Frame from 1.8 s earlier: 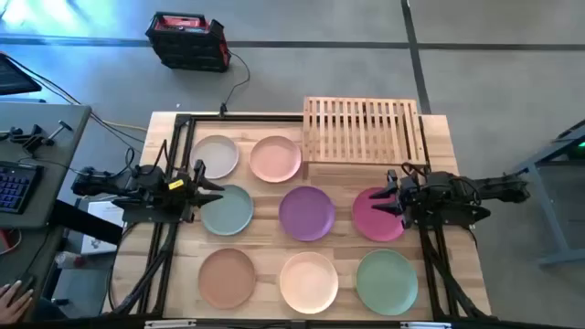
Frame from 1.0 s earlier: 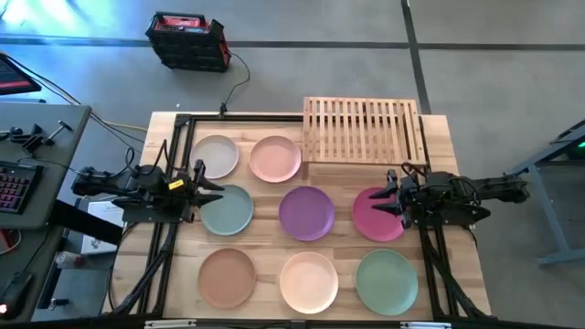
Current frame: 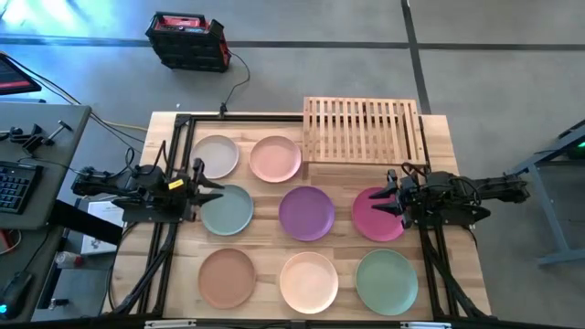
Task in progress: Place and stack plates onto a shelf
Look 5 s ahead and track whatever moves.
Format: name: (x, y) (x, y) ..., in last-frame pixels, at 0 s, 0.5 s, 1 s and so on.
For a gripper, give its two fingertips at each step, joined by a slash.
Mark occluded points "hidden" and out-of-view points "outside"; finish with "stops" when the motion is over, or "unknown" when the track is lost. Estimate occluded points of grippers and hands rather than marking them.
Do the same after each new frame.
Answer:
robot's left gripper: (224, 189)/(223, 195) (224, 188)/(224, 194) (224, 188)/(223, 193) (223, 180)/(222, 184) (221, 172)/(220, 176) (210, 152)/(210, 156) (206, 141)/(207, 145) (210, 152)/(212, 156) (216, 158)/(218, 162) stops
robot's right gripper: (371, 206)/(369, 199) (371, 206)/(369, 199) (371, 206)/(369, 199) (370, 197)/(369, 191) (376, 186)/(374, 179) (390, 166)/(389, 159) (373, 162)/(374, 155) (357, 185)/(361, 180) (351, 211)/(357, 206) (350, 228)/(357, 223) (353, 232)/(359, 228)

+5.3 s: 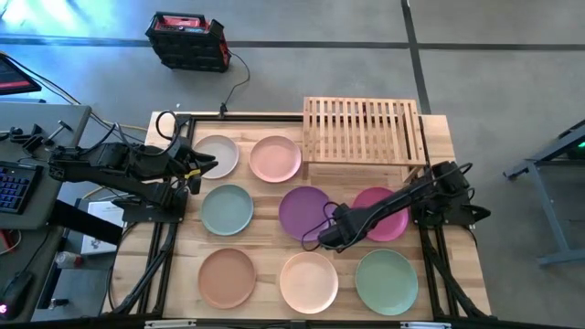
magenta plate: (379, 214) (380, 214) (381, 215) (381, 218) (372, 211) (364, 198) (363, 163) (362, 128) (365, 101) (382, 110) (397, 119)
robot's left gripper: (217, 158)/(219, 162) (217, 158)/(219, 162) (217, 158)/(219, 162) (217, 158)/(219, 162) (216, 158)/(219, 162) (217, 158)/(219, 162) (216, 158)/(219, 162) (216, 155)/(218, 159) (214, 148)/(218, 151) (211, 140)/(215, 143) (209, 136)/(213, 138)
robot's right gripper: (353, 232)/(359, 227) (357, 232)/(363, 227) (363, 233)/(363, 233) (362, 233)/(362, 233) (358, 227)/(358, 227) (340, 214)/(340, 214) (327, 186)/(327, 186) (335, 152)/(335, 152) (359, 124)/(359, 124) (384, 130)/(384, 130) (387, 142)/(387, 142)

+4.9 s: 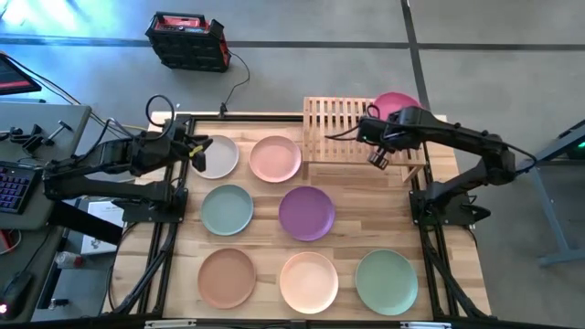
magenta plate: (397, 117) (399, 127) stops
robot's left gripper: (209, 136)/(213, 139) (208, 134)/(212, 137) (209, 134)/(213, 137) (209, 135)/(213, 138) (209, 135)/(213, 138) (209, 135)/(213, 138) (216, 142)/(220, 145) (237, 162)/(240, 165) (264, 177)/(265, 182) (279, 201)/(277, 207) (281, 218)/(279, 222)
robot's right gripper: (387, 140)/(387, 140) (387, 146)/(387, 146) (383, 148)/(383, 148) (381, 149)/(381, 149) (380, 149)/(381, 148) (375, 146)/(379, 141) (365, 139)/(370, 135) (355, 159)/(360, 155) (352, 180)/(358, 176) (353, 188)/(358, 184) (353, 188)/(358, 184)

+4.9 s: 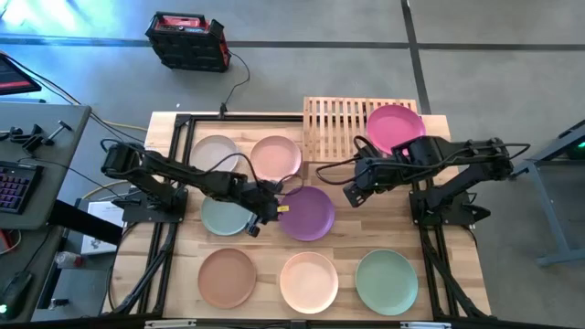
purple plate: (306, 213) (306, 213) (306, 213) (306, 213) (306, 213) (303, 208) (299, 203) (294, 203) (290, 203) (287, 215) (286, 215)
robot's left gripper: (282, 215)/(279, 220) (283, 220)/(280, 224) (284, 221)/(281, 225) (283, 221)/(280, 225) (283, 221)/(280, 226) (283, 220)/(280, 224) (280, 227)/(280, 227) (278, 228)/(278, 228) (274, 227)/(274, 227) (267, 242)/(267, 242) (269, 239)/(268, 239)
robot's right gripper: (353, 188)/(358, 184) (352, 188)/(358, 185) (351, 189)/(357, 185) (350, 192)/(356, 188) (348, 195)/(354, 191) (347, 195)/(352, 191) (347, 195)/(352, 191) (341, 200)/(345, 195) (331, 213)/(331, 205) (319, 223)/(316, 215) (313, 230)/(310, 223)

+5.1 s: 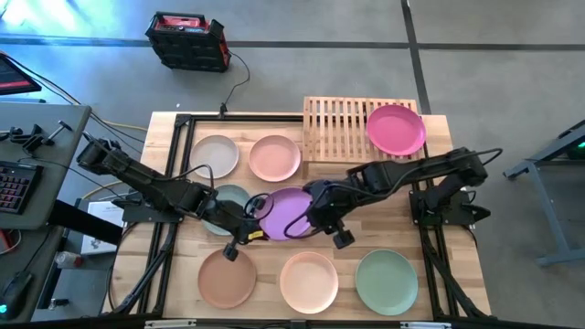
purple plate: (286, 214) (287, 213) (290, 214) (292, 215) (296, 214) (306, 214) (330, 207) (352, 174) (354, 143) (378, 132) (398, 123)
robot's left gripper: (269, 239)/(268, 239) (271, 239)/(271, 240) (273, 238)/(273, 239) (275, 233)/(274, 235) (277, 224)/(276, 229) (278, 221)/(276, 229) (273, 214)/(271, 222) (272, 198)/(272, 205) (273, 183)/(274, 190) (273, 167)/(274, 174) (270, 155)/(273, 161)
robot's right gripper: (313, 231)/(309, 223) (315, 231)/(311, 223) (315, 228)/(314, 226) (315, 229)/(315, 229) (315, 228)/(315, 228) (318, 232)/(318, 232) (330, 230)/(330, 230) (342, 198)/(342, 198) (343, 165)/(343, 165) (367, 144)/(367, 144) (376, 142)/(376, 142)

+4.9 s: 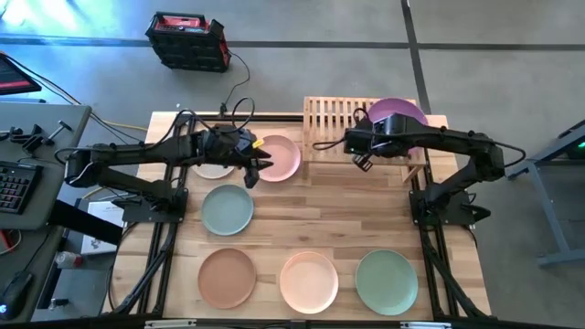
robot's left gripper: (271, 157)/(273, 163) (269, 148)/(271, 154) (267, 144)/(270, 149) (267, 144)/(270, 150) (266, 146)/(269, 151) (257, 152)/(260, 158) (258, 159)/(259, 166) (264, 173)/(264, 179) (267, 178)/(267, 184) (266, 177)/(266, 182) (266, 183)/(266, 183)
robot's right gripper: (376, 140)/(376, 140) (377, 142)/(377, 142) (375, 139)/(375, 139) (375, 139)/(379, 135) (373, 134)/(377, 130) (364, 119)/(368, 115) (362, 113)/(367, 109) stops

